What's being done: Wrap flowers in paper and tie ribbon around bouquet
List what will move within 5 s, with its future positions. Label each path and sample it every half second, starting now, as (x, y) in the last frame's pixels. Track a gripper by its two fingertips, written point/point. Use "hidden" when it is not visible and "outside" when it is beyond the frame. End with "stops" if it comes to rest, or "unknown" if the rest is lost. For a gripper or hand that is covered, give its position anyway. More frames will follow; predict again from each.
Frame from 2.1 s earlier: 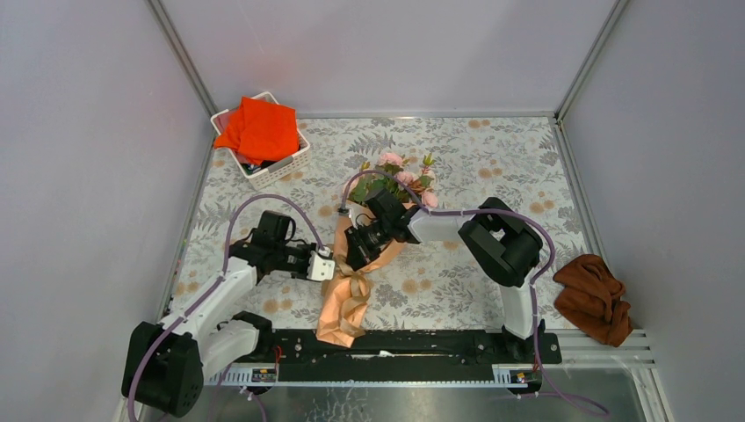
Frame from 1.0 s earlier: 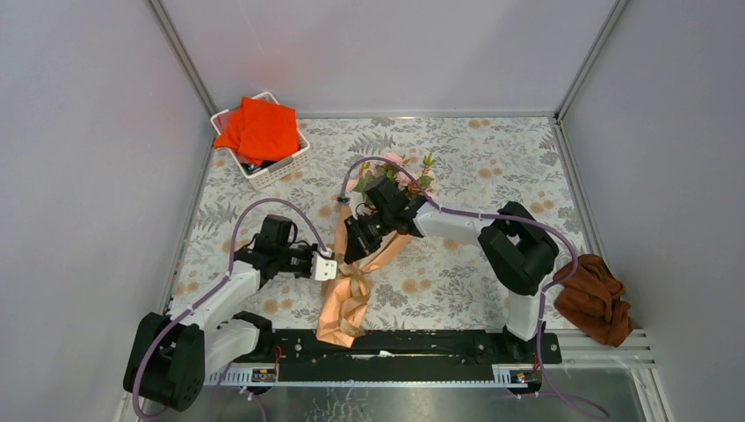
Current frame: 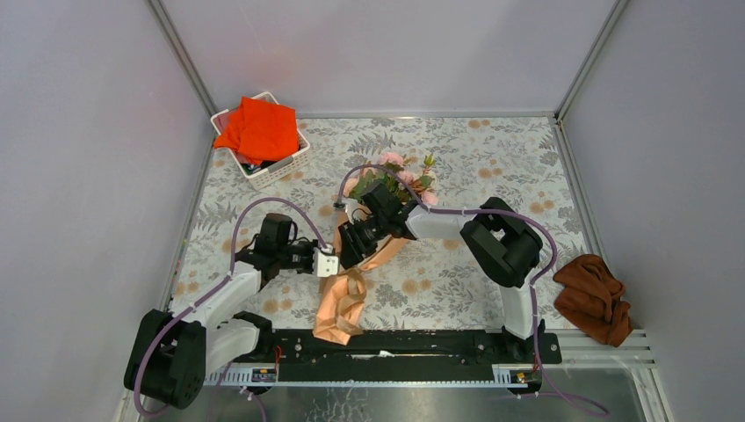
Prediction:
robot's left gripper: (333, 256)/(333, 256) (333, 258)/(333, 258) (333, 259)/(333, 259) (334, 254)/(334, 255) (323, 247)/(321, 260) (334, 284)/(334, 284) (340, 266)/(340, 267) (341, 260)/(341, 261) (342, 257)/(341, 258) (334, 240)/(332, 257) (335, 246)/(335, 248)
robot's right gripper: (340, 269)/(344, 266) (339, 268)/(343, 265) (350, 256)/(350, 256) (361, 251)/(361, 251) (350, 259)/(350, 259) stops

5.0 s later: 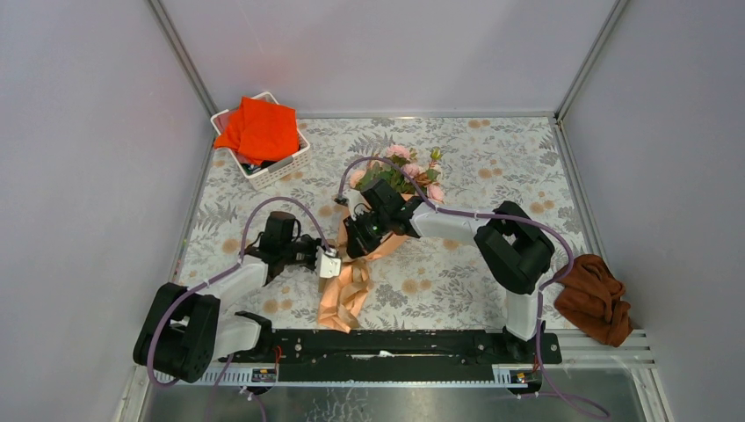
tan ribbon: (350, 272) (350, 272) (349, 272) (350, 268) (354, 264) (361, 264) stops
robot's left gripper: (335, 247)/(335, 248) (335, 245)/(335, 245) (335, 246)/(335, 246) (334, 247)/(334, 247) (338, 249)/(338, 249) (340, 242)/(339, 259) (364, 264)/(360, 276) (367, 270)/(367, 270) (364, 264)/(364, 264) (362, 252)/(362, 252) (362, 250)/(362, 250)
robot's right gripper: (347, 257)/(347, 257) (343, 257)/(347, 253) (339, 262)/(345, 256) (347, 255)/(347, 255) (365, 241)/(365, 241) (366, 251)/(366, 251) (369, 247)/(369, 246) (370, 251)/(373, 248) (363, 249)/(372, 245) (365, 254)/(365, 254) (371, 251)/(374, 249)

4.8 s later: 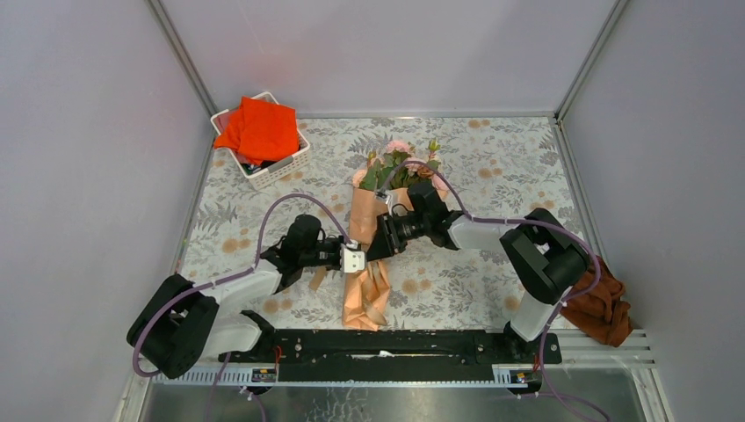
robot's left gripper: (362, 251)/(362, 251) (361, 250)/(361, 250) (362, 252)/(362, 252) (362, 250)/(362, 250) (362, 250)/(362, 250) (363, 247)/(363, 247) (363, 246)/(363, 249) (346, 233)/(344, 256) (348, 241)/(347, 250) (345, 248)/(345, 248) (340, 247)/(340, 247)
robot's right gripper: (365, 258)/(368, 256) (374, 241)/(376, 240) (364, 244)/(365, 244) (364, 249)/(366, 248) (360, 249)/(364, 248) (359, 254)/(363, 252) (362, 252)/(362, 252) (365, 251)/(365, 251) (365, 251)/(365, 251) (374, 248)/(374, 248) (391, 256)/(391, 256)

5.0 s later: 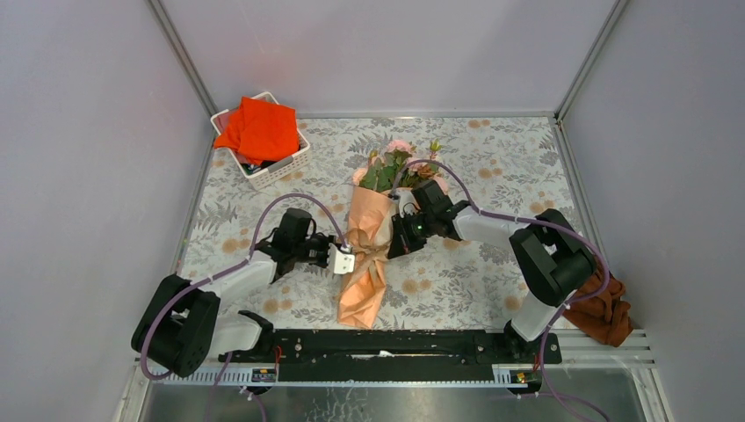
robot's left gripper: (341, 247)/(341, 247) (334, 247)/(334, 247) (325, 248)/(325, 248) (320, 227)/(319, 247) (336, 241)/(336, 248) (334, 244)/(334, 244) (324, 261)/(324, 261) (324, 257)/(324, 257) (328, 247)/(328, 257) (336, 252)/(336, 252) (338, 248)/(338, 248)
robot's right gripper: (390, 256)/(390, 256) (400, 259)/(400, 259) (404, 265)/(404, 265) (398, 256)/(402, 254) (389, 245)/(395, 243) (390, 246)/(395, 244) (387, 247)/(399, 241) (378, 263)/(390, 254) (374, 263)/(384, 255) stops

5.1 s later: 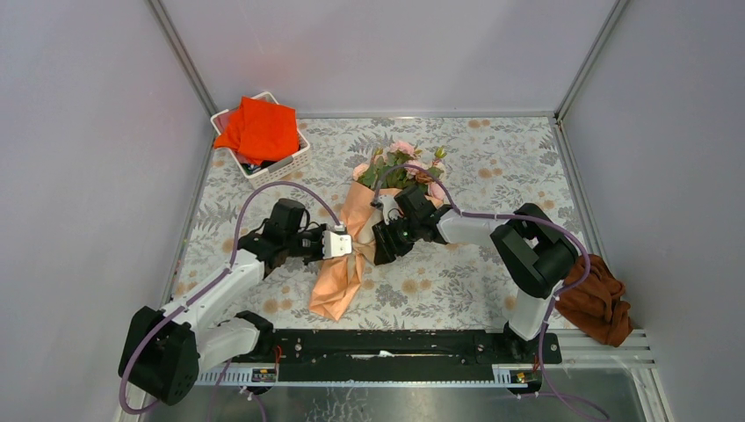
robot's left gripper: (338, 249)/(338, 249) (338, 246)/(338, 251) (334, 249)/(335, 258) (325, 241)/(326, 247) (322, 248)/(322, 248) (324, 245)/(324, 245) (321, 276)/(321, 276) (318, 289)/(313, 306) (326, 251)/(321, 271) (333, 255)/(329, 266) (340, 230)/(340, 230)
robot's right gripper: (375, 263)/(384, 256) (375, 262)/(384, 256) (375, 262)/(383, 257) (375, 262)/(383, 257) (375, 263)/(383, 257) (373, 264)/(382, 258) (375, 268)/(377, 267) stops

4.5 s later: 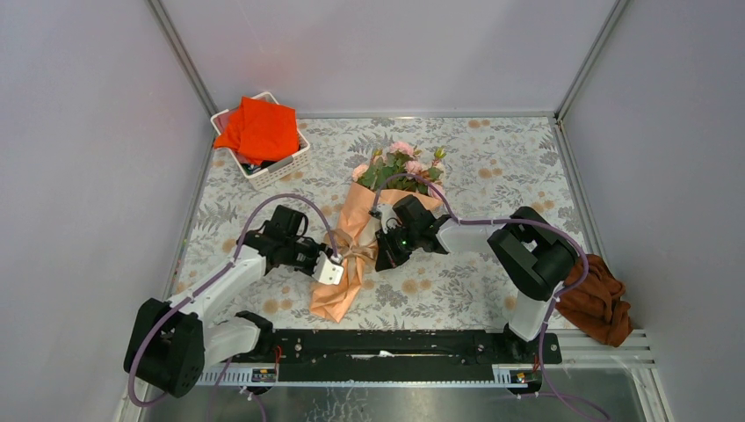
tan ribbon: (353, 252) (353, 246) (354, 241) (354, 239) (355, 240) (355, 240) (357, 241) (359, 241) (362, 239) stops
robot's left gripper: (333, 257)/(330, 265) (341, 224)/(341, 224) (347, 203)/(347, 203) (348, 203)/(348, 203) (334, 184)/(339, 202) (322, 205)/(324, 217) (332, 215)/(333, 229) (340, 220)/(340, 230) (340, 215)/(340, 227) (341, 220)/(341, 220) (334, 240)/(334, 240)
robot's right gripper: (376, 268)/(376, 268) (375, 271)/(375, 271) (366, 283)/(366, 283) (370, 283)/(371, 283) (380, 251)/(386, 247) (338, 213)/(347, 207) (336, 212)/(344, 207) (340, 210)/(340, 210) stops

